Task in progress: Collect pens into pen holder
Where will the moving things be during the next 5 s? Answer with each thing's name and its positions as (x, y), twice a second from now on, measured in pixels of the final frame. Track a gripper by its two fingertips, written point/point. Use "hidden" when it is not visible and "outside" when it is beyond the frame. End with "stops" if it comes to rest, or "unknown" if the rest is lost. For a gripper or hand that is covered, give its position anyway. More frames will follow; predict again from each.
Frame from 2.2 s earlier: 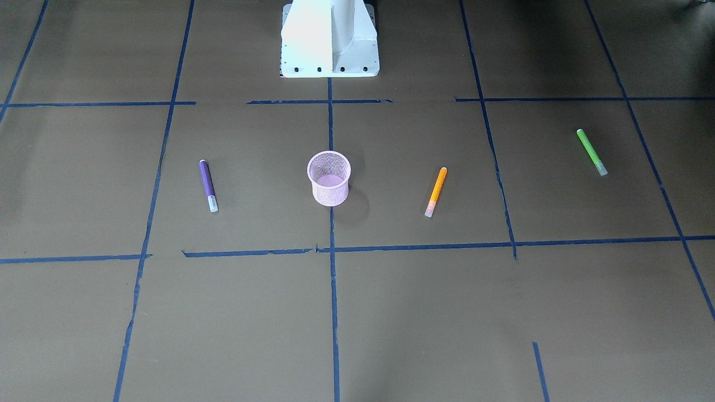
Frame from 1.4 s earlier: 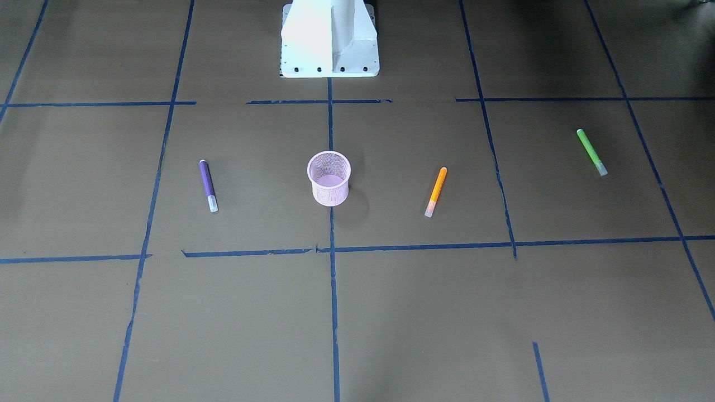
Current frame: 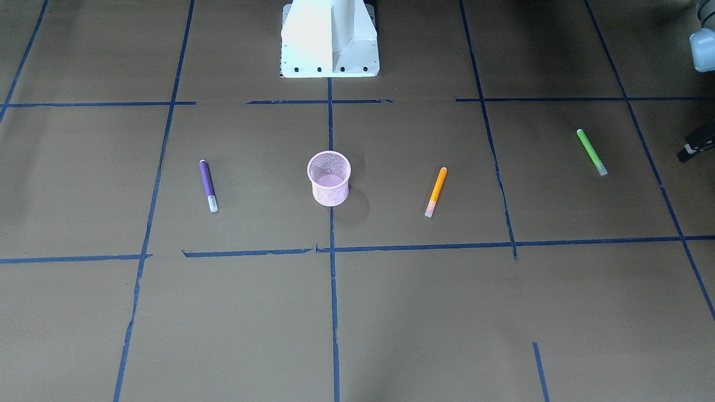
robot's left gripper: outside/(682, 158) (686, 166)/(647, 162) (672, 166)/(633, 162) (651, 161)/(615, 160) (628, 159)/(593, 161) (624, 160)/(591, 163) (617, 163)/(584, 166) (612, 165)/(582, 167) (610, 164)/(581, 166) (605, 165)/(585, 166) (600, 165)/(592, 166)

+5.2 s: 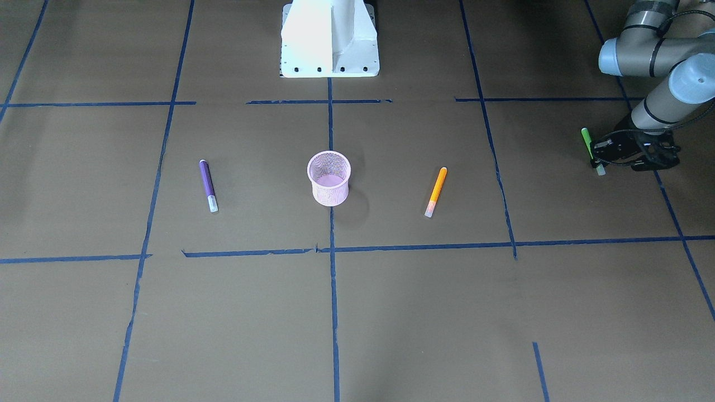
green pen: (593, 151) (572, 161) (532, 169) (449, 169) (391, 165) (350, 160) (331, 162) (329, 169) (328, 173) stops
robot's left gripper: (600, 164)/(593, 165) (588, 167)/(581, 166) (546, 188)/(539, 185) (446, 188)/(437, 182) (374, 163)/(366, 157) (333, 151)/(326, 144) (332, 167)/(326, 160) (328, 169)/(322, 163) (327, 169)/(321, 163) (336, 175)/(316, 155) (346, 179)/(313, 149)

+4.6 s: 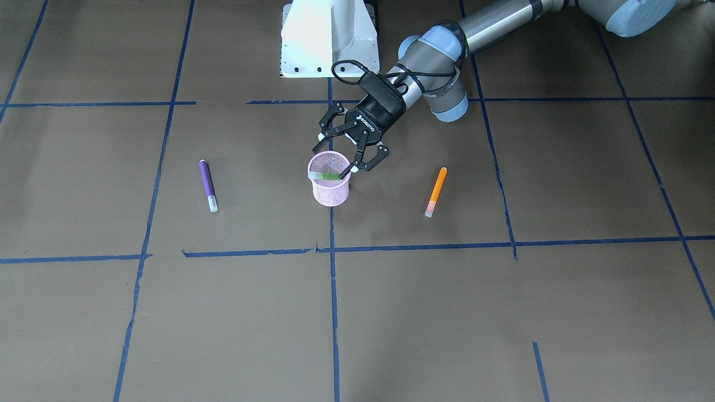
robot's left gripper: (338, 176)/(316, 154) (347, 180)/(314, 149) (371, 188)/(332, 159) (425, 209)/(383, 184) (459, 208)/(416, 186) (461, 208)/(418, 185) (463, 203)/(420, 180) (465, 200)/(422, 177) stops

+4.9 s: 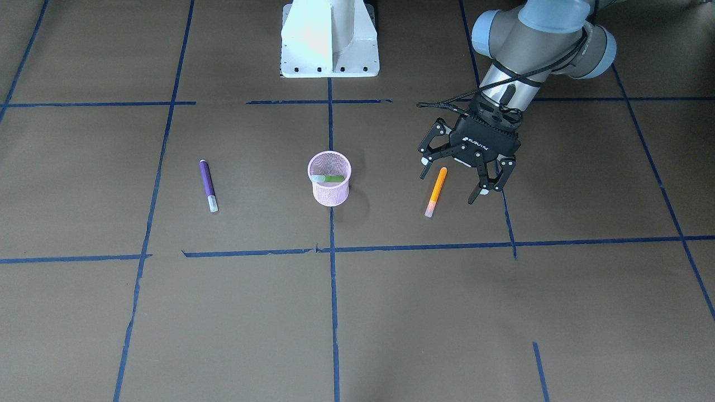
yellow pen: hidden hidden hidden hidden hidden hidden (177, 159) (228, 161) (284, 164) (330, 167) (333, 171)
robot's left gripper: (468, 200)/(425, 177) (468, 200)/(425, 178) (468, 200)/(425, 178) (468, 200)/(425, 177) (469, 202)/(426, 180) (472, 209)/(430, 189) (476, 212)/(436, 192) (481, 217)/(441, 198) stops
robot's right gripper: outside outside outside outside outside (13, 203)/(2, 209) (209, 152)/(199, 158) (306, 131)/(298, 135) (322, 155)/(314, 159) (337, 164)/(329, 168) (337, 169)/(330, 171)

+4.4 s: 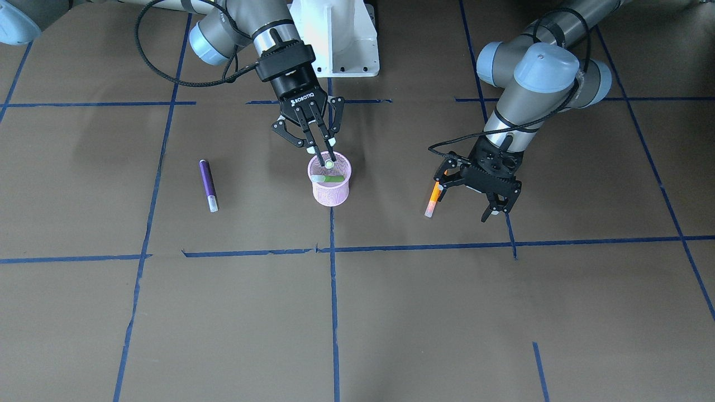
robot's left gripper: (481, 218)/(442, 199) (482, 218)/(442, 200) (482, 219)/(443, 201) (481, 219)/(442, 200) (474, 216)/(435, 198) (455, 207)/(418, 190) (451, 207)/(415, 192) (449, 210)/(414, 195) (443, 208)/(415, 197) stops
robot's right gripper: (335, 163)/(327, 167) (338, 168)/(330, 171) (336, 170)/(325, 174) (351, 157)/(314, 172) (346, 160)/(302, 178) (280, 176)/(232, 184) (239, 172)/(191, 174) stops

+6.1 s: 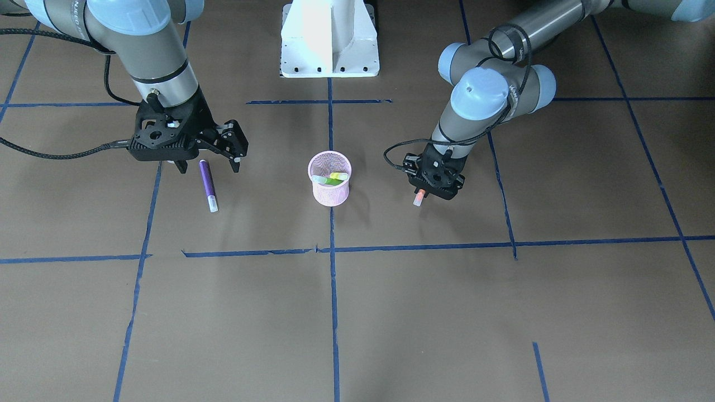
orange pen: (426, 183) (415, 172) (405, 160) (367, 151) (326, 144) (327, 160) (330, 173) stops
robot's left gripper: (424, 191)/(417, 188) (418, 187)/(411, 182) (402, 171)/(394, 166) (361, 153)/(354, 147) (322, 148)/(316, 141) (320, 163)/(314, 157) (329, 178)/(322, 172) (332, 180)/(318, 168) (347, 186)/(313, 156) (373, 215)/(335, 184) (441, 240)/(398, 210)
robot's right gripper: (234, 169)/(186, 171) (226, 170)/(179, 170) (218, 165)/(172, 164) (210, 163)/(165, 162) (205, 167)/(160, 166) (205, 168)/(160, 167) (205, 168)/(160, 167) (204, 169)/(160, 167) (203, 170)/(159, 168) (206, 174)/(162, 173) (228, 187)/(188, 189)

